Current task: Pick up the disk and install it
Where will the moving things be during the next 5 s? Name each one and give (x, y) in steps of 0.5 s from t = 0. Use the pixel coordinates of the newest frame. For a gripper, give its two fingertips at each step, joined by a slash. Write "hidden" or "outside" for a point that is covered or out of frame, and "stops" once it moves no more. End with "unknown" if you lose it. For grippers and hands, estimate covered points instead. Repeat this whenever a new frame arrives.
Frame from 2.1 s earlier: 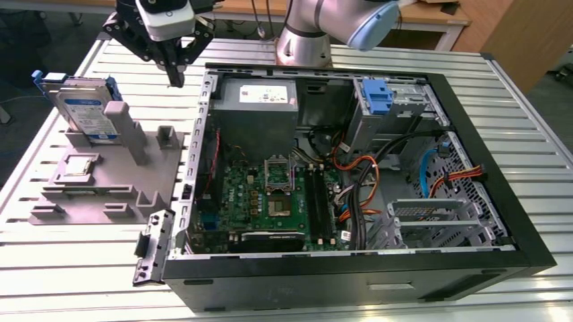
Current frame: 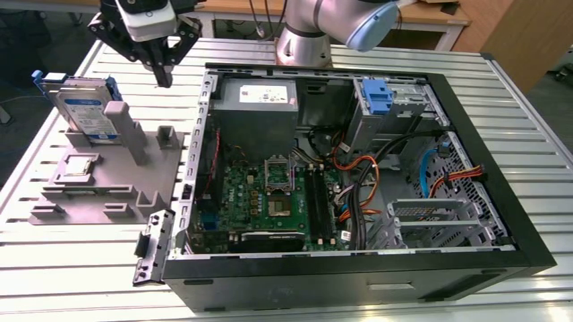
gripper: (168, 83)/(168, 83) (166, 83)/(165, 83) (163, 83)/(163, 83) (160, 83)/(159, 83) (156, 83)/(156, 83) (153, 83)/(153, 83) (151, 84)/(151, 84) (148, 84)/(148, 84) (145, 84)/(144, 84) (142, 84)/(141, 84) (139, 84)/(139, 84)

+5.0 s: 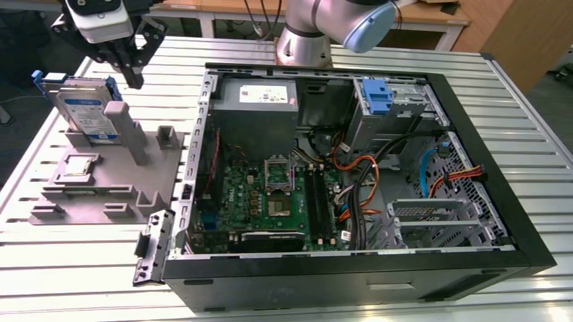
gripper: (139, 84)/(139, 84) (137, 84)/(137, 84) (135, 84)/(134, 84) (133, 84)/(132, 84) (130, 85)/(130, 85) (128, 85)/(128, 85) (127, 85)/(126, 85) (125, 85)/(125, 85) (123, 85)/(123, 85) stops

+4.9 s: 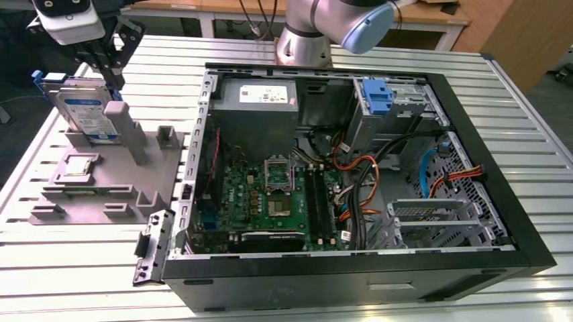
gripper: (120, 85)/(119, 85) (118, 85)/(118, 85) (116, 85)/(116, 85) (114, 85)/(114, 85) (112, 85)/(112, 85) (107, 85)/(107, 85) (104, 85)/(104, 85) (102, 85)/(102, 85) (99, 86)/(99, 85) (94, 86)/(94, 86) (87, 86)/(87, 86)

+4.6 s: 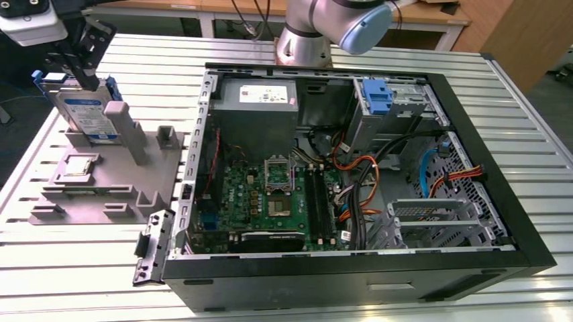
gripper: (93, 86)/(93, 86) (85, 86)/(85, 86) (76, 85)/(76, 85) (69, 84)/(69, 84) (66, 79)/(66, 79) (60, 78)/(59, 78) (57, 78)/(57, 78) stops

